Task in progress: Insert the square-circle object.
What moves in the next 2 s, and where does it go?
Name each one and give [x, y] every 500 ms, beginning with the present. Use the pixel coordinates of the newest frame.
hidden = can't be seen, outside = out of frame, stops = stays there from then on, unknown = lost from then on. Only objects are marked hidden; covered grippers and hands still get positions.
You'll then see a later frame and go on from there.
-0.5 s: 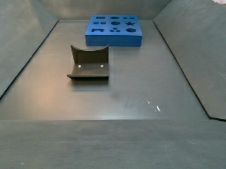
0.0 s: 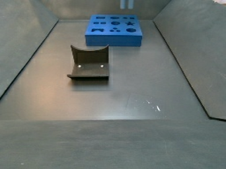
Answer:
light blue two-pronged square-circle peg: [127, 4] [129, 7] [131, 8] stops

